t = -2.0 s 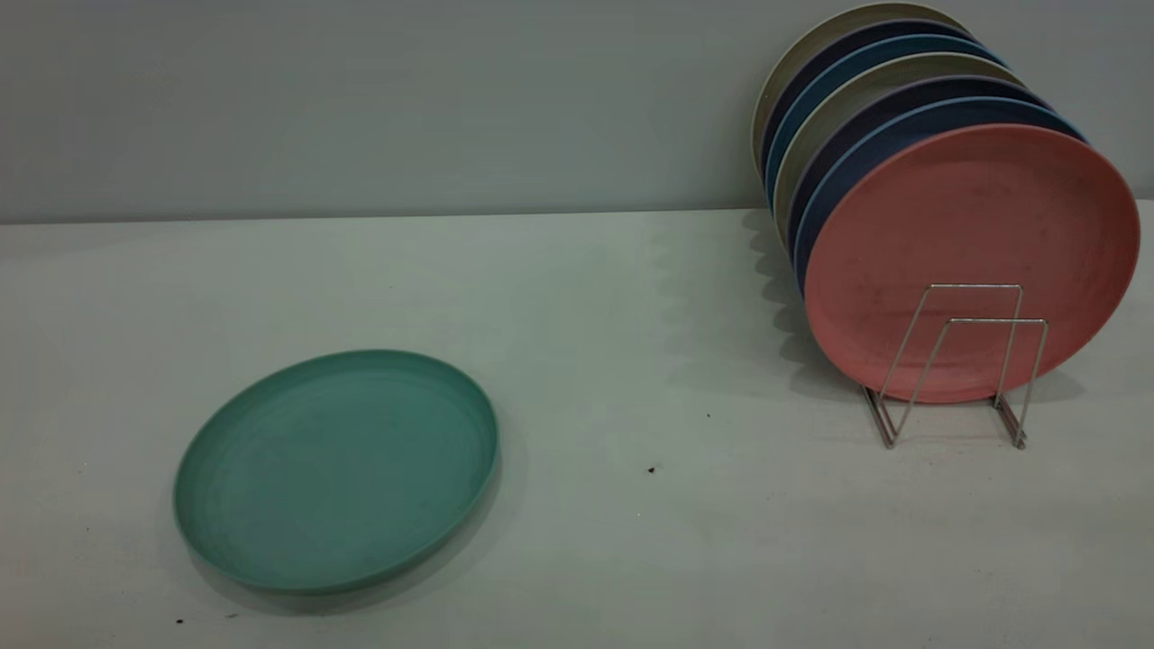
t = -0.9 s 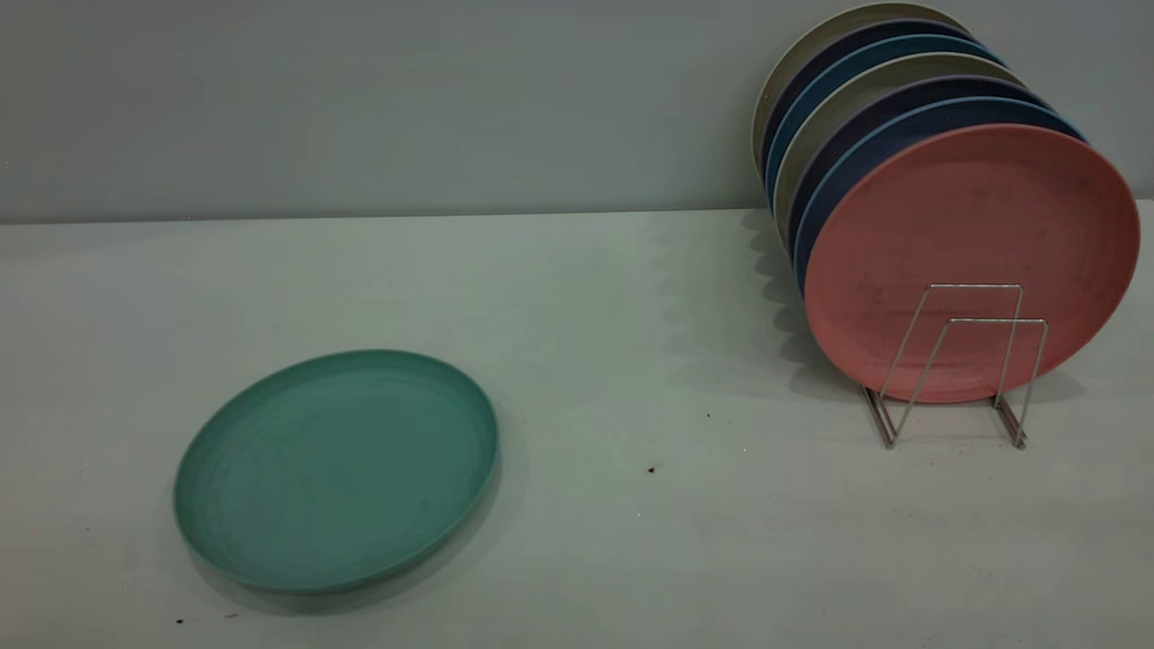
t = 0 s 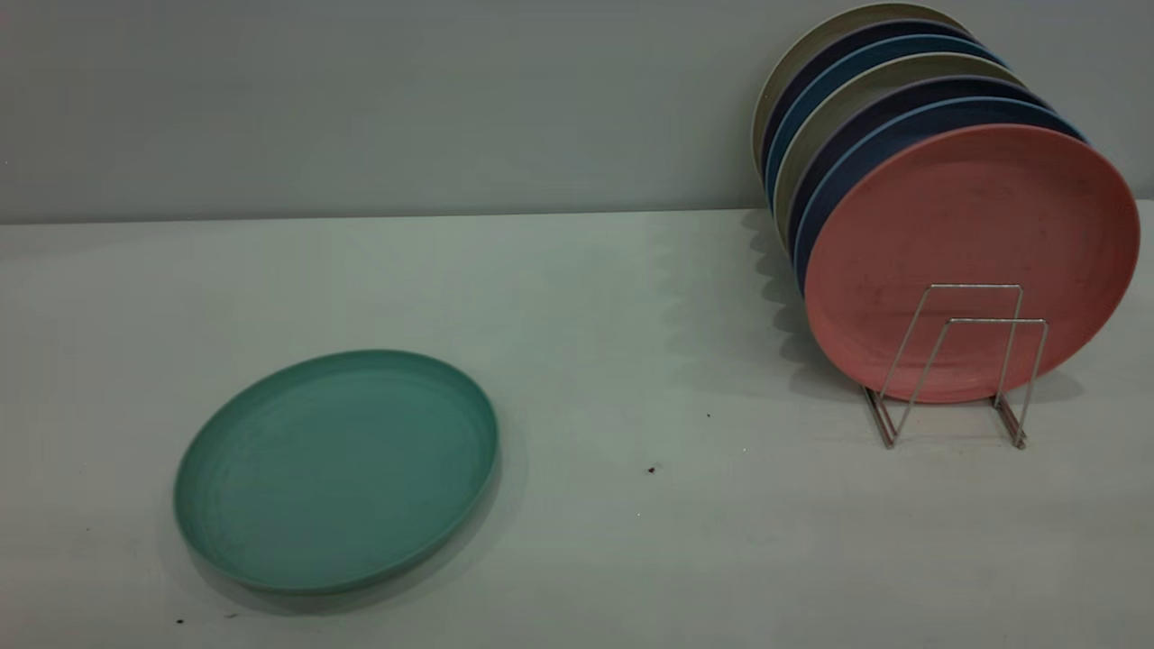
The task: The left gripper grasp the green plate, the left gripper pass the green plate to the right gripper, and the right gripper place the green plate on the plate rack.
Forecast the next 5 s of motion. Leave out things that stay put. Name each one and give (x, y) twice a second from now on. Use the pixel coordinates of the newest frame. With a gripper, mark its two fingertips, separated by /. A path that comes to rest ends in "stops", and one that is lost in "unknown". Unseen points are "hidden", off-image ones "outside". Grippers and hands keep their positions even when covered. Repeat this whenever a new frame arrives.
green plate: (337, 471) (337, 471) (337, 471) (337, 471) (337, 471) (341, 467) (373, 435) (419, 382) (449, 361) (468, 376) (491, 377)
robot's left gripper: outside outside outside (1, 357)/(90, 348) (147, 480)/(217, 462) (201, 499)/(254, 480) (238, 469)/(241, 468) (293, 374)/(295, 373) (328, 355)/(329, 355) (331, 372)/(333, 371) (372, 366)/(374, 365)
robot's right gripper: outside outside outside (785, 266)/(847, 263) (686, 313)/(746, 316) (686, 314)/(747, 318) (664, 344)/(727, 357) (669, 305)/(720, 334) (646, 318)/(694, 354) (658, 289)/(700, 331) (621, 293)/(663, 334)

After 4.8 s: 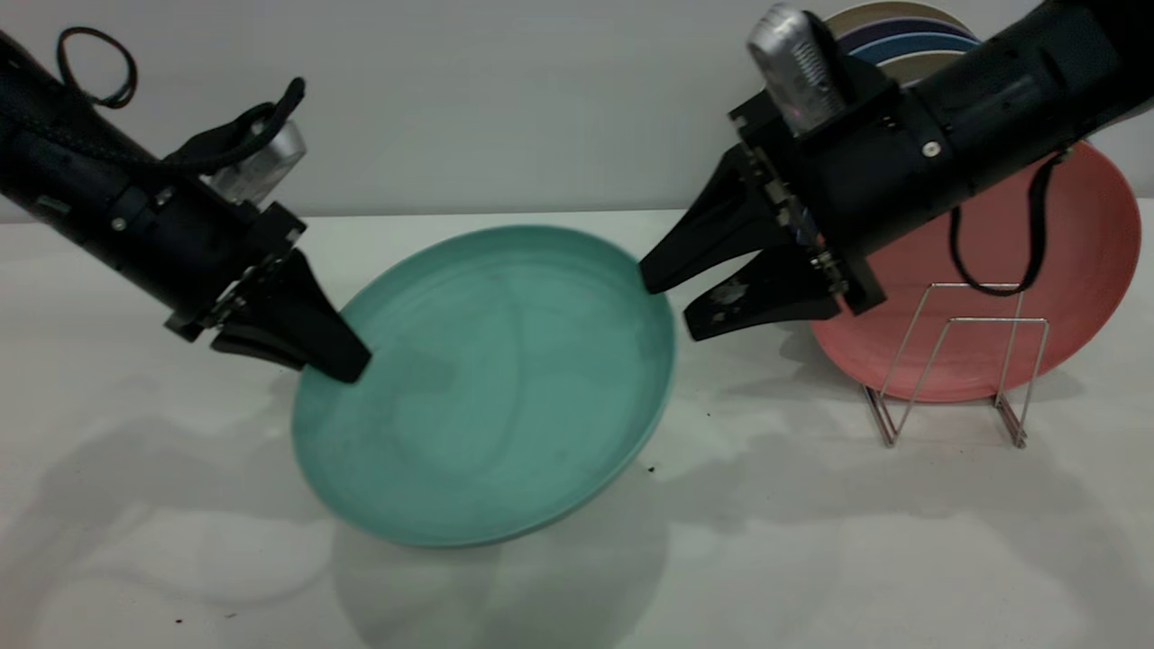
green plate: (483, 386) (502, 364) (522, 348) (585, 324) (796, 160) (919, 111) (984, 141) (974, 181) (978, 237) (988, 296) (988, 296)
robot's left gripper: (356, 370)/(358, 370) (382, 354)/(383, 353) (373, 358)/(403, 336) (363, 308)/(402, 271) (307, 192)/(341, 173) (305, 195)/(340, 173) (305, 196)/(340, 173) (305, 196)/(340, 173) (305, 197)/(340, 174) (252, 44)/(287, 6) outside
robot's right gripper: (650, 279)/(689, 323) (623, 302)/(656, 332) (646, 324)/(653, 330) (695, 321)/(700, 324) (854, 62)/(857, 56) outside (1054, 20)/(1054, 12) (1034, 82)/(1035, 75) (1027, 113)/(1031, 80) (1149, 55)/outside outside

